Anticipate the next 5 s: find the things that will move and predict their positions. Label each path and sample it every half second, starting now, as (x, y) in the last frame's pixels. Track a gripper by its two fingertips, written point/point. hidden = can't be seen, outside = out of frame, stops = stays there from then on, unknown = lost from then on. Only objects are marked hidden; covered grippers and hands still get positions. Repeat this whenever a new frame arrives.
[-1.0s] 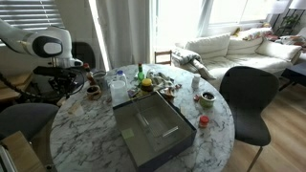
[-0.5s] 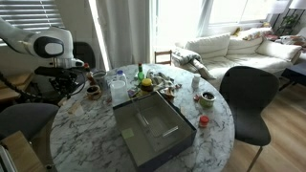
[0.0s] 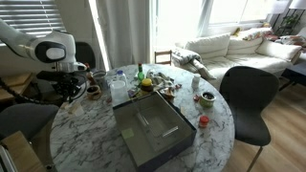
gripper: (71, 102)/(66, 101) (73, 103)/(68, 103) (73, 102)/(68, 102) (73, 104)/(68, 103) (74, 104)/(69, 103) (75, 104)/(70, 103) stops

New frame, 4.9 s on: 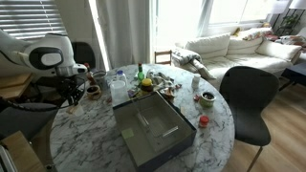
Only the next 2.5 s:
gripper: (77, 104)/(72, 104) (77, 104)/(72, 104) (77, 104)/(72, 104) (78, 104)/(71, 103) (80, 100)/(65, 98) (73, 86)/(55, 85)

